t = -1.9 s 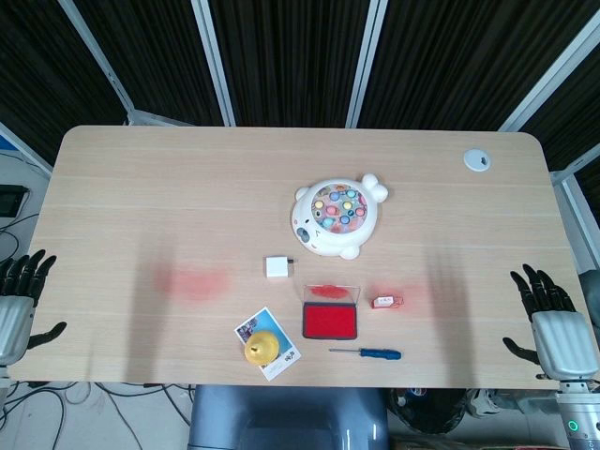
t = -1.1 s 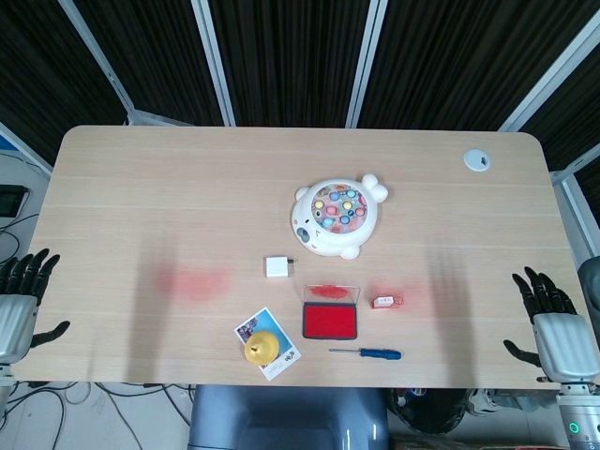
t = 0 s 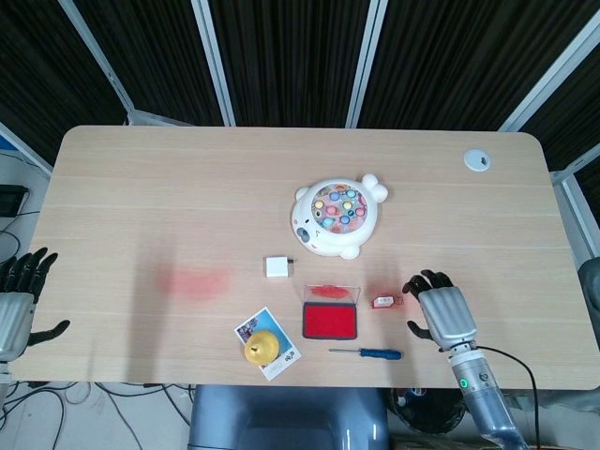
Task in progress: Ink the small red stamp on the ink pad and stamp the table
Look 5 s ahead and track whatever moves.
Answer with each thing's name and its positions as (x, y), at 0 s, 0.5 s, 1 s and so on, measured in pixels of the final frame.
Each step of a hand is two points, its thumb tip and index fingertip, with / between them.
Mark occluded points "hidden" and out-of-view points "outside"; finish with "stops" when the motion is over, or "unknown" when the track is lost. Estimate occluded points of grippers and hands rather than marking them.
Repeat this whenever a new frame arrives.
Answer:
small red stamp: (383, 302) (383, 302) (383, 302) (383, 302) (383, 306) (383, 307) (362, 317) (338, 323) (330, 324) stops
right robot hand: (409, 323)/(404, 291) (391, 319)/(386, 294) (385, 316)/(381, 294) (381, 314)/(377, 296) (379, 313)/(377, 300) (376, 313)/(375, 300) (355, 323)/(354, 310) (333, 329)/(331, 315) (324, 329)/(324, 316) stops

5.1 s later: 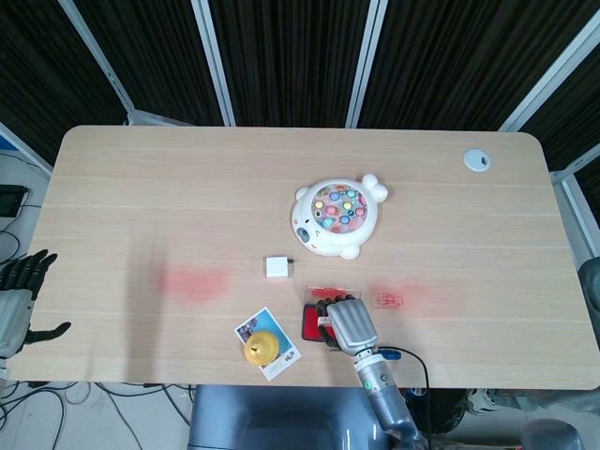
small red stamp: (327, 322) (331, 323) (331, 326) (345, 312) (400, 307) (397, 302) (390, 298) (389, 295) (390, 294) stops
right robot hand: (321, 327)/(320, 314) (324, 329)/(324, 316) (324, 331)/(324, 319) (338, 318)/(337, 305) (394, 311)/(395, 298) (391, 307)/(392, 294) (384, 303)/(385, 290) (382, 300)/(384, 288) (383, 299)/(386, 287) stops

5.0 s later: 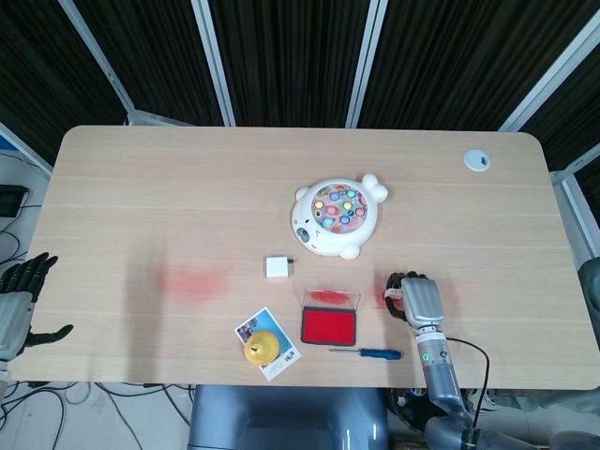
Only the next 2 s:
right robot hand: (387, 299)/(389, 287) (388, 302)/(390, 290) (388, 303)/(390, 290) (387, 307)/(387, 283) (389, 312)/(390, 266)

